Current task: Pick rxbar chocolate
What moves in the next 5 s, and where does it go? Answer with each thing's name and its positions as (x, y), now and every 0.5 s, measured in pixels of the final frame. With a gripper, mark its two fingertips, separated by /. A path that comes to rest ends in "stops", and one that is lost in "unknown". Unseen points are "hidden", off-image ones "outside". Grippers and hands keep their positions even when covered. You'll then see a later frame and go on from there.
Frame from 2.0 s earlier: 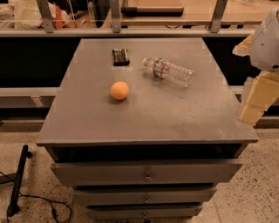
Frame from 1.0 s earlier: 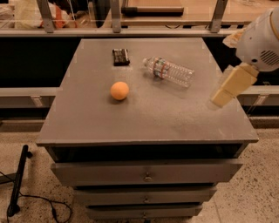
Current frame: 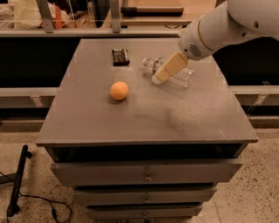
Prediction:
clear plastic water bottle: (169, 71) (169, 71) (169, 71) (169, 71) (169, 71) (169, 71) (169, 71) (169, 71) (170, 70) (172, 70) (176, 72)
robot gripper: (155, 81)/(179, 34) (151, 81)/(175, 34) (145, 78)/(169, 34) (143, 71)/(161, 28) (139, 67)/(152, 28) (133, 69)/(147, 33) (126, 72)/(142, 38) (121, 73)/(140, 43) (117, 70)/(138, 44) (114, 68)/(137, 45) (114, 70)/(136, 46)

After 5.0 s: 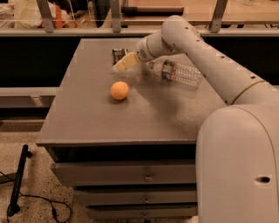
black rxbar chocolate bar: (121, 57) (121, 57) (120, 57) (119, 57) (116, 57) (117, 57) (117, 56) (117, 55) (117, 52) (115, 48) (113, 44)
robot gripper: (114, 70)/(136, 46) (114, 71)/(134, 48) (114, 69)/(131, 50) (114, 67)/(127, 52) (116, 64)/(124, 54) (117, 63)/(124, 54) (119, 61)/(123, 55) (120, 57)/(122, 53) (118, 49)/(120, 46) (116, 40)/(118, 39) (113, 31)/(115, 29)

